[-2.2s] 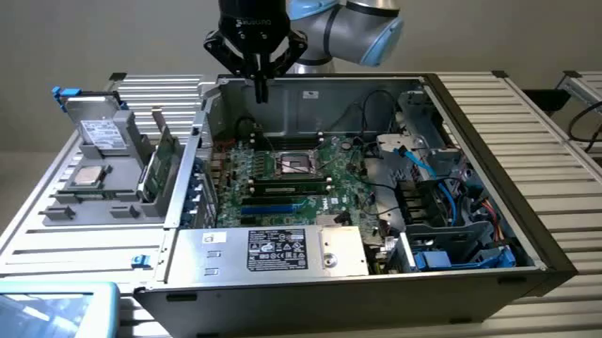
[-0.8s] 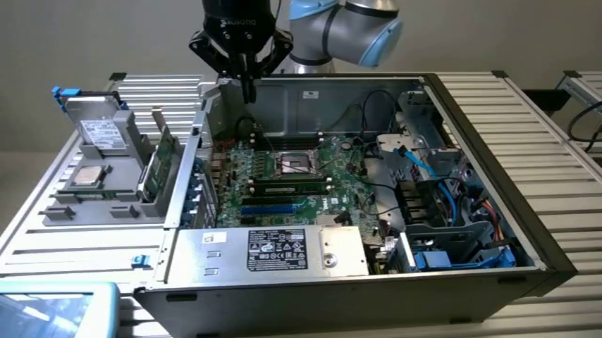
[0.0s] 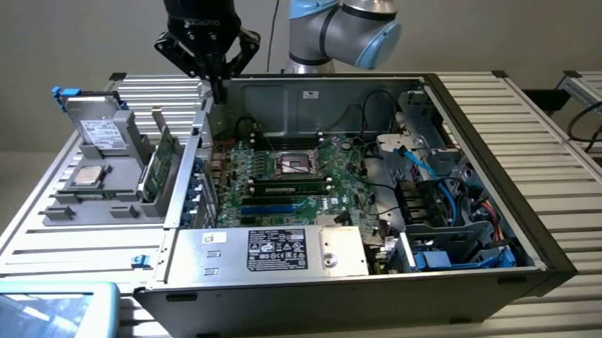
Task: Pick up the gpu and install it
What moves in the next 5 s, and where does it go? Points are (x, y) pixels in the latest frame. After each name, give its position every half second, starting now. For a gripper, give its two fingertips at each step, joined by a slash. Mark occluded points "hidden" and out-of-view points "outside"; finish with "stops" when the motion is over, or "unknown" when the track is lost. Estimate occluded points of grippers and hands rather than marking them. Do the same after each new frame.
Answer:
gripper: (222, 99)/(221, 99) (206, 101)/(205, 101) (191, 104)/(190, 104) (176, 108)/(175, 108) (161, 111)/(160, 111) (147, 114)/(146, 114) (133, 116)/(131, 116) (127, 117)/(126, 117) (123, 119)/(121, 119) stops

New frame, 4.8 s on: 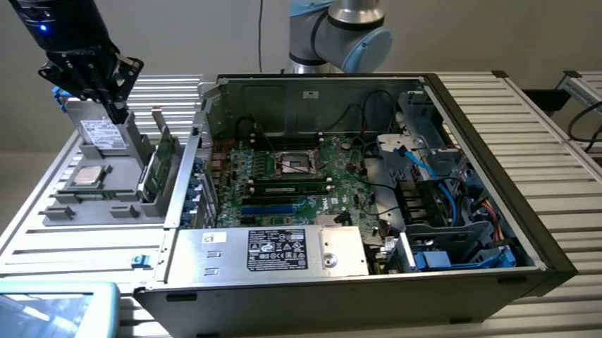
gripper: (122, 120)/(121, 120) (122, 120)/(121, 120) (122, 120)/(120, 120) (130, 120)/(113, 120) (132, 121)/(110, 121) (130, 124)/(108, 124) (131, 124)/(110, 124) (133, 128)/(112, 129) (135, 133)/(114, 133) (136, 137)/(115, 137) (138, 141)/(117, 142)

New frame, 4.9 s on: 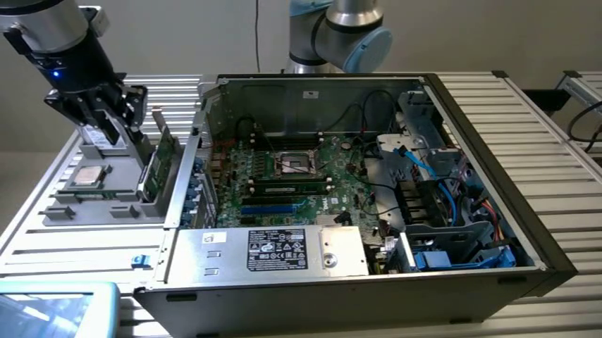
gripper: (137, 140)/(117, 141) (139, 144)/(119, 145) (148, 148)/(128, 148) (151, 152)/(131, 152) (152, 156)/(133, 156) (155, 159)/(136, 160) (158, 163)/(139, 163) (159, 166)/(141, 166) (161, 169)/(143, 169) stops

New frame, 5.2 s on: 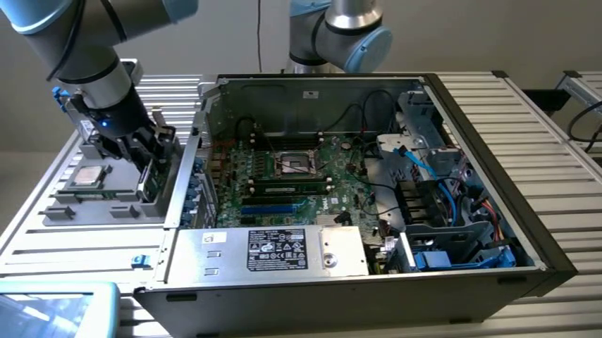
green graphics card: (157, 163) (156, 163) (155, 163) (154, 163) (150, 158) (146, 150) (141, 142) (137, 132) (134, 123) (133, 112) (134, 101)
gripper: (163, 170)/(145, 170) (163, 170)/(145, 170) (159, 170)/(150, 171) (159, 170)/(149, 170) (155, 162)/(145, 162) (151, 153)/(141, 154) (147, 144)/(136, 144) (142, 134)/(131, 134) (140, 123)/(128, 123) (139, 112)/(127, 112) (141, 99)/(129, 99)

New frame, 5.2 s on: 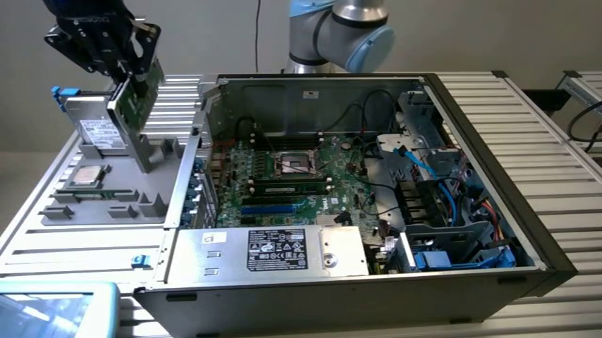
green graphics card: (134, 97) (142, 91) (150, 85) (157, 79) (171, 79) (184, 79) (197, 80) (209, 81) (219, 84) (230, 87) (243, 91)
gripper: (142, 93)/(130, 94) (149, 80)/(136, 81) (155, 75)/(142, 75) (165, 73)/(152, 73) (180, 73)/(167, 73) (192, 72)/(179, 72) (205, 72)/(192, 72) (216, 75)/(203, 74) (227, 77)/(214, 77) (237, 80)/(224, 79) (252, 82)/(238, 81)

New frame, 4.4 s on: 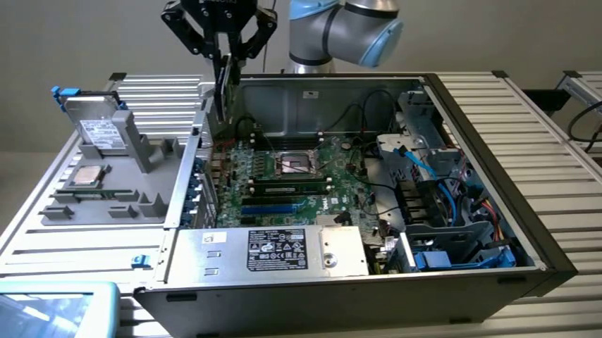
green graphics card: (228, 86) (240, 91) (253, 95) (266, 98) (278, 102) (291, 105) (304, 109) (306, 110) (309, 111) stops
gripper: (235, 79)/(222, 78) (249, 82)/(236, 81) (260, 86)/(247, 85) (271, 92)/(258, 91) (286, 96)/(273, 96) (301, 99)/(289, 98) (309, 101)/(297, 100) (315, 103)/(302, 102) stops

